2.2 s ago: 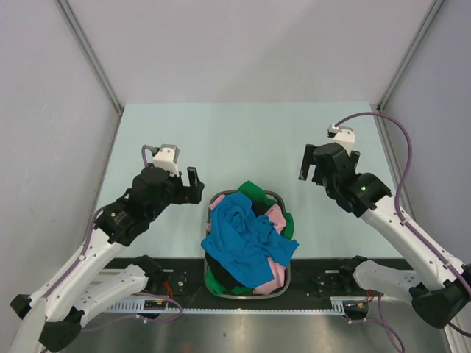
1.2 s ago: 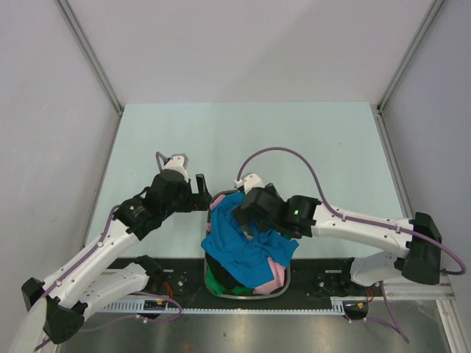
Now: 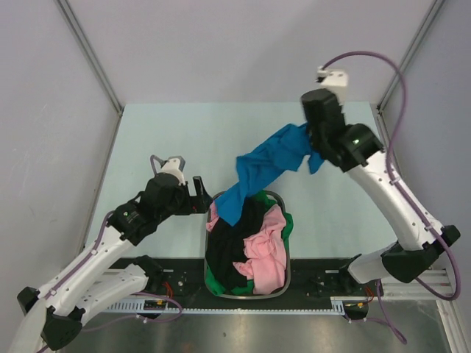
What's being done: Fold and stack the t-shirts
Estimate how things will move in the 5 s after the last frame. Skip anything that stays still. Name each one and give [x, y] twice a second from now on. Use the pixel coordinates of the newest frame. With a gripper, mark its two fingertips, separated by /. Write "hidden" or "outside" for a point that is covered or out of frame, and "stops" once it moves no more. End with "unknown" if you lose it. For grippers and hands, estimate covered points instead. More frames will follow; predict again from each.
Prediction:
blue t-shirt: [268, 165] [309, 173] [340, 179] stops
grey basket of pink, black and green shirts: [247, 243] [247, 243] [247, 243] [247, 243] [245, 236] [216, 197] [185, 164] [158, 140] [140, 130] [132, 128] [132, 129]
robot's left gripper: [186, 200]/[211, 199] [218, 191]/[240, 195] [265, 234]/[289, 245] [267, 255]/[292, 264] [282, 258]/[285, 258] [252, 223]/[253, 223] [206, 170]/[207, 170] [188, 155]/[189, 155] [168, 142]/[169, 143] [146, 140]/[167, 142] [158, 151]/[181, 154]
robot's right gripper: [321, 117]/[322, 117] [338, 134]/[363, 142] [329, 149]/[355, 158] [326, 161]/[353, 169] [323, 165]/[350, 173] [308, 164]/[334, 172] [297, 161]/[322, 169] [285, 165]/[310, 171] [275, 169]/[299, 174] [271, 168]/[294, 173] [269, 170]/[294, 174]

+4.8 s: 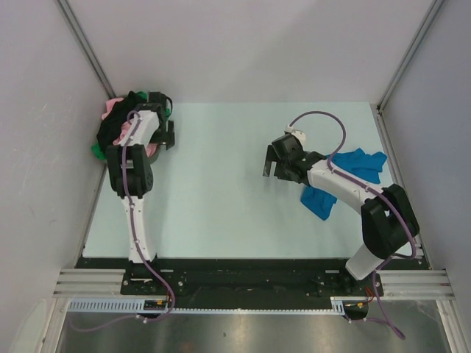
blue t-shirt: [340, 179] [340, 179] [340, 179] [340, 179] [340, 179] [317, 165] [253, 127] [253, 154] [262, 191] [263, 196] [263, 196]
robot's left gripper: [144, 148]/[166, 149] [180, 149]/[205, 152] [220, 193]/[243, 198] [221, 199]/[243, 204] [222, 199]/[244, 204] [221, 200]/[243, 204] [210, 173]/[234, 178] [203, 174]/[228, 179] [213, 189]/[237, 193] [193, 196]/[217, 192] [180, 195]/[202, 186]
robot's right gripper: [268, 172]/[292, 176] [283, 166]/[310, 169] [304, 180]/[328, 182] [295, 190]/[315, 192] [300, 192]/[309, 193] [303, 187]/[303, 187] [280, 81]/[280, 81] [326, 128]/[326, 128] [319, 155]/[348, 163] [244, 175]/[269, 170] [223, 172]/[245, 165]

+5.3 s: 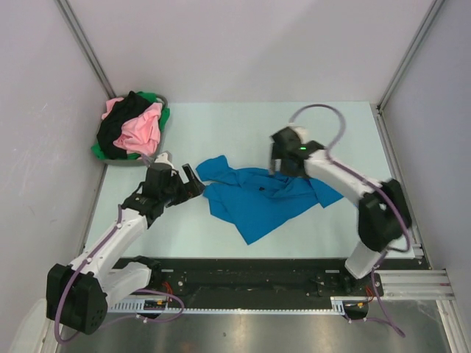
blue t-shirt: [263, 196] [263, 196] [263, 196] [264, 196] [264, 195] [262, 192] [247, 182] [273, 173] [310, 194] [280, 189] [275, 199]
robot's left gripper: [182, 195]/[203, 186] [185, 196]/[206, 188] [186, 195]/[206, 187] [186, 197]/[207, 188] [186, 198]/[207, 189] [183, 192]/[204, 183] [172, 187]/[193, 176] [170, 182]/[191, 172] [172, 182]/[193, 172] [175, 184]/[196, 174] [191, 189]/[212, 182]
robot's right gripper: [275, 173]/[299, 175] [316, 189]/[333, 202] [320, 203]/[332, 213] [325, 203]/[334, 211] [327, 201]/[327, 201] [289, 123]/[289, 123] [268, 105]/[268, 105] [343, 97]/[343, 97] [348, 80]/[348, 80] [212, 113]/[212, 113] [277, 119]/[305, 124]

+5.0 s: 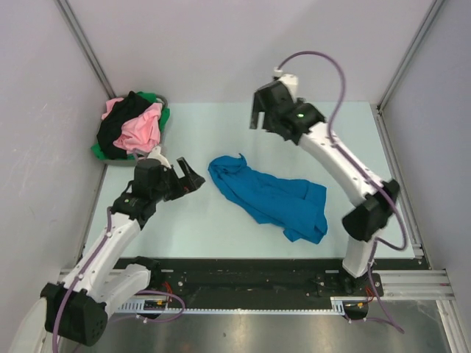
blue t-shirt: [275, 199] [275, 199] [275, 199] [275, 199] [275, 199] [275, 199] [275, 199] [275, 199] [273, 199] [267, 200] [259, 200]
robot's left gripper: [184, 188]/[204, 179] [255, 197]/[276, 198] [288, 200]/[309, 204] [268, 207]/[289, 213] [253, 201]/[275, 203] [246, 199]/[267, 200] [227, 191]/[249, 189] [224, 194]/[246, 193] [224, 194]/[247, 193] [223, 195]/[245, 194] [207, 198]/[230, 195]
robot's right gripper: [259, 122]/[287, 125] [313, 171]/[338, 179] [319, 194]/[334, 200] [314, 202]/[328, 210] [311, 208]/[314, 210] [301, 207]/[301, 207] [271, 201]/[288, 205] [302, 206]/[318, 212] [305, 213]/[307, 214] [282, 204]/[282, 204] [233, 237]/[255, 226]

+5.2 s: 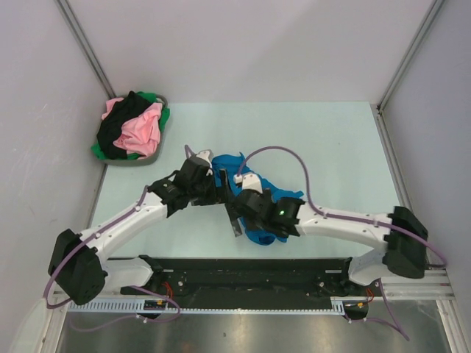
blue t-shirt: [255, 201] [255, 201] [255, 201] [255, 201] [255, 201] [255, 201] [255, 201] [255, 201] [256, 201] [254, 204] [248, 209]
robot's left gripper: [212, 199]/[234, 197] [236, 222]/[257, 223] [248, 208]/[269, 209] [240, 219]/[261, 220] [226, 228]/[246, 229] [221, 231]/[242, 231] [229, 222]/[247, 222] [231, 229]/[239, 229] [234, 229]/[234, 229] [210, 214]/[210, 214] [199, 221]/[199, 221]
robot's right gripper: [236, 224]/[261, 213] [279, 195]/[306, 195] [284, 198]/[311, 199] [284, 200]/[310, 201] [284, 201]/[310, 202] [284, 200]/[310, 202] [284, 200]/[310, 202] [285, 204]/[311, 205] [282, 202]/[308, 203] [246, 156]/[268, 157] [235, 163]/[250, 163]

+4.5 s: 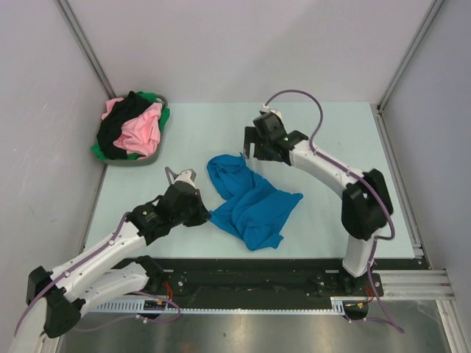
blue t-shirt: [254, 204] [248, 209] [242, 203] [253, 171] [254, 173] [285, 218] [274, 229] [264, 217] [260, 186] stops
robot's left gripper: [210, 215]/[210, 215] [199, 221]/[199, 221] [194, 204]/[194, 204] [187, 146]/[187, 146] [121, 135]/[121, 135] [121, 131]/[121, 131] [205, 156]/[205, 156] [197, 141]/[197, 141] [192, 117]/[192, 117] [173, 133]/[193, 121] [205, 152]/[225, 144]
robot's right gripper: [245, 155]/[268, 156] [236, 164]/[250, 164] [250, 152]/[250, 152] [305, 80]/[305, 80] [414, 90]/[414, 90] [457, 78]/[457, 78] [317, 127]/[317, 127] [313, 129]/[313, 129] [301, 91]/[301, 91] [283, 111]/[304, 119] [297, 110]/[318, 120]

